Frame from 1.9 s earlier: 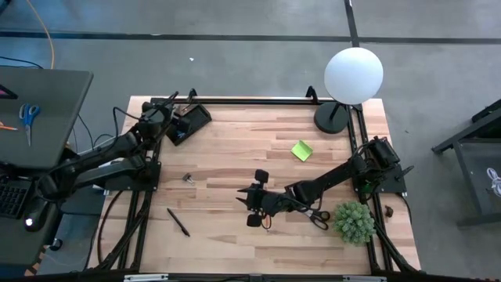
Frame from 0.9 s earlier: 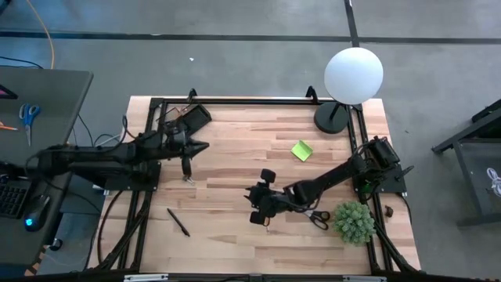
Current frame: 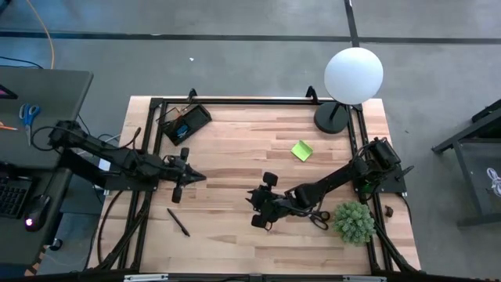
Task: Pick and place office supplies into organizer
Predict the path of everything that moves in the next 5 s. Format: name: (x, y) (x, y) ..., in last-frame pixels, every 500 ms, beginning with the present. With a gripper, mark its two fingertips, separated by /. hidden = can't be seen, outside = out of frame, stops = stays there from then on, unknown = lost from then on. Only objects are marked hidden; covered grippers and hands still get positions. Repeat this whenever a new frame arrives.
robot's left gripper: (206, 178)/(206, 178) (206, 180)/(206, 181) (201, 175)/(198, 185) (190, 169)/(184, 179) (189, 168)/(181, 180) (189, 170)/(182, 180) (190, 173)/(184, 181) (186, 172)/(179, 180) (189, 172)/(183, 180) (189, 174)/(183, 181) (183, 166)/(180, 170)
robot's right gripper: (246, 198)/(248, 193) (248, 198)/(249, 193) (250, 200)/(251, 195) (253, 205)/(253, 200) stops

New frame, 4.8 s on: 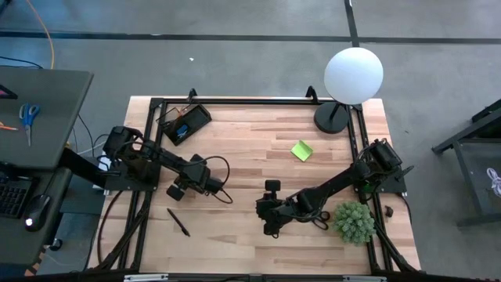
robot's left gripper: (185, 174)/(182, 178) (186, 151)/(184, 157) (178, 130)/(180, 135) (173, 126)/(176, 131) (171, 123)/(176, 131) (170, 135)/(172, 142) (186, 153)/(187, 158) (197, 190)/(196, 195) (179, 211)/(175, 220) (181, 216)/(176, 227) (177, 218)/(174, 226)
robot's right gripper: (256, 207)/(257, 202) (257, 207)/(257, 202) (257, 207)/(257, 202) (257, 207)/(257, 202) (257, 207)/(257, 202) (252, 207)/(252, 202) (246, 212)/(246, 206) (250, 217)/(249, 211) stops

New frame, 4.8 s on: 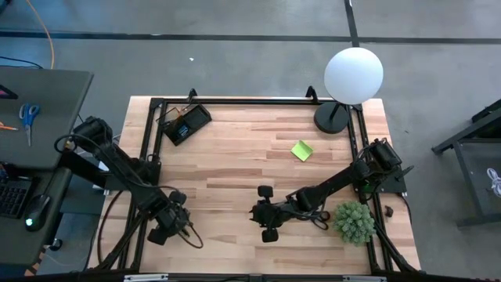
black pen: (179, 222) (180, 222) (182, 221) (187, 220) (202, 218) (212, 198) (210, 150) (198, 112) (187, 99) stops
robot's left gripper: (177, 221)/(172, 229) (178, 215)/(174, 223) (179, 214)/(175, 222) (182, 220)/(182, 220) (197, 220)/(197, 221) (213, 200)/(213, 201) (215, 148)/(215, 148) (196, 106)/(196, 107) (185, 103)/(186, 103) stops
robot's right gripper: (250, 219)/(250, 213) (250, 219)/(250, 214) (250, 219)/(250, 213) (250, 219)/(250, 214) (254, 217)/(254, 212) (257, 207)/(257, 201) (259, 207)/(259, 202) (262, 206)/(263, 201) (267, 207)/(267, 201) stops

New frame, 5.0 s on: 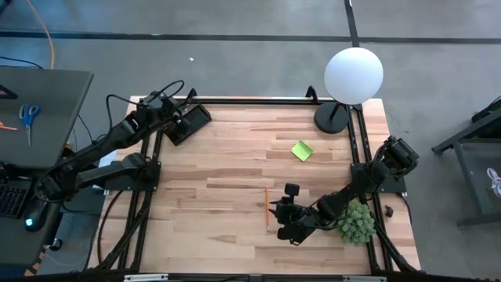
black pen: (186, 101) (186, 96) (186, 99) (185, 101) (184, 102) (184, 103) (182, 107) (178, 115) stops
robot's left gripper: (185, 104)/(186, 105) (186, 98)/(186, 98) (181, 101)/(181, 101) (183, 106)/(183, 107) (182, 107)/(184, 108) (183, 108)/(183, 108) (180, 107)/(180, 107) (186, 113)/(186, 114) stops
robot's right gripper: (269, 209)/(270, 203) (269, 209)/(270, 203) (270, 209)/(271, 203) (272, 209)/(272, 204) (272, 209)/(273, 203) (264, 201)/(266, 196) (229, 154)/(230, 148) (201, 118)/(201, 112) (191, 108)/(193, 100) (189, 106)/(190, 102) (189, 110)/(189, 109)

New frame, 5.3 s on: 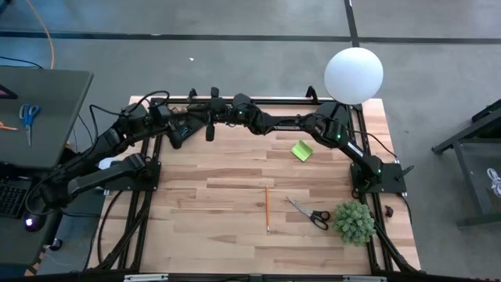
robot's left gripper: (189, 113)/(192, 119) (191, 114)/(192, 115) (174, 107)/(175, 107) (171, 108)/(173, 109) (170, 108)/(175, 110) (185, 115)/(187, 116) (198, 133)/(199, 133) (197, 137)/(197, 137) (210, 153)/(210, 153) (217, 171)/(217, 172) (218, 172)/(218, 172)
robot's right gripper: (189, 111)/(189, 110) (189, 111)/(189, 110) (194, 122)/(194, 114) (197, 141)/(196, 135) (198, 144)/(197, 138) (201, 134)/(201, 127) (225, 141)/(226, 133) (248, 164)/(250, 157) (256, 187)/(259, 180) (267, 201)/(270, 195) (275, 214)/(278, 207)

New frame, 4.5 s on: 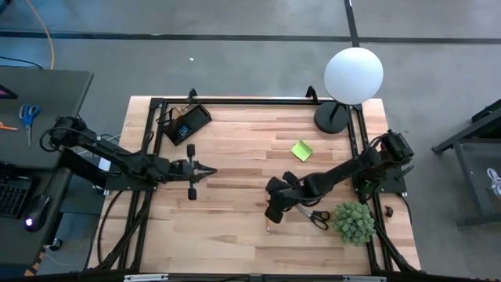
black-handled scissors: (310, 214) (310, 214) (310, 214) (309, 214) (308, 213) (304, 209) (297, 201) (286, 189) (275, 177) (265, 167) (259, 166)
robot's right gripper: (267, 201)/(270, 195) (275, 214)/(278, 207) (309, 230)/(312, 224) (319, 229)/(323, 223) (316, 227)/(320, 221) (314, 219)/(316, 216) (307, 206)/(308, 205) (293, 191)/(293, 190) (274, 177)/(274, 177) (266, 169)/(266, 169) (265, 169)/(265, 168)

